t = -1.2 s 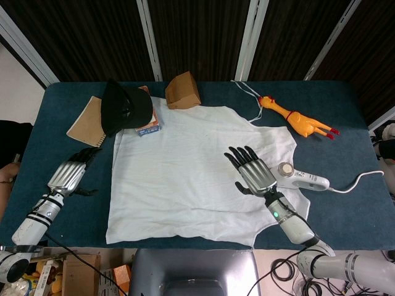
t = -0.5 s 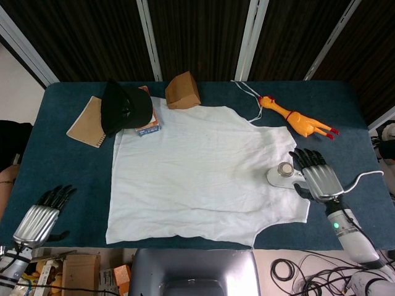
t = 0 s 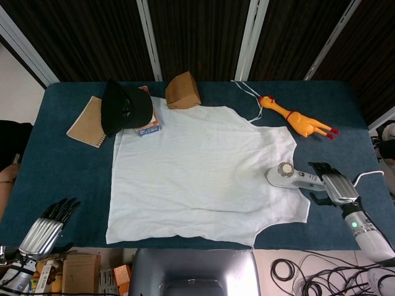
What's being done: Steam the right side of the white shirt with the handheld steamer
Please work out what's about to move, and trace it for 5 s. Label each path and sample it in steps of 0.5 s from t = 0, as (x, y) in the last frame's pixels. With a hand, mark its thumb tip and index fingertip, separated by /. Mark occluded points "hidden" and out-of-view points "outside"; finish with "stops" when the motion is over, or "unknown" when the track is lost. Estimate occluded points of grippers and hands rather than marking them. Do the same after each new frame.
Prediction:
white handheld steamer: (296, 178) (297, 179) (298, 180) (300, 183) (299, 184) (294, 176) (279, 164) (267, 172) (262, 192) (271, 174) (286, 157)
left robot hand: (73, 244)/(80, 202) (71, 244)/(78, 201) (70, 243)/(77, 201) (69, 243)/(76, 202) (67, 244)/(75, 202) (66, 243)/(73, 201) (64, 242)/(71, 199) stops
right robot hand: (310, 193)/(308, 163) (300, 189)/(304, 170) (301, 191)/(305, 174) (304, 190)/(307, 176) (305, 190)/(307, 177) (298, 182)/(301, 168) (284, 169)/(287, 156) (271, 177)/(272, 164) (266, 197)/(265, 183) (273, 179)/(275, 165) (288, 162)/(290, 150)

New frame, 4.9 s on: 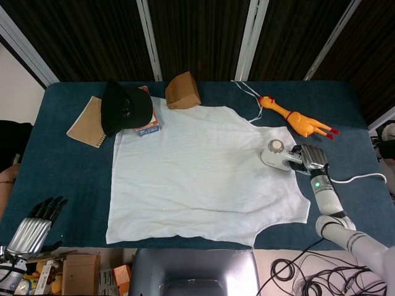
white handheld steamer: (287, 158) (281, 154) (273, 174) (273, 198) (271, 195) (273, 178) (277, 177) (281, 179) (285, 182) (292, 189) (292, 191)
right robot hand: (289, 162)/(291, 150) (283, 159)/(285, 147) (276, 178)/(276, 165) (278, 202)/(276, 188) (277, 200)/(275, 185) (278, 184)/(278, 169) (281, 181)/(281, 163) (286, 184)/(288, 150) (291, 185)/(293, 148) (299, 192)/(298, 153) (301, 198)/(298, 160)

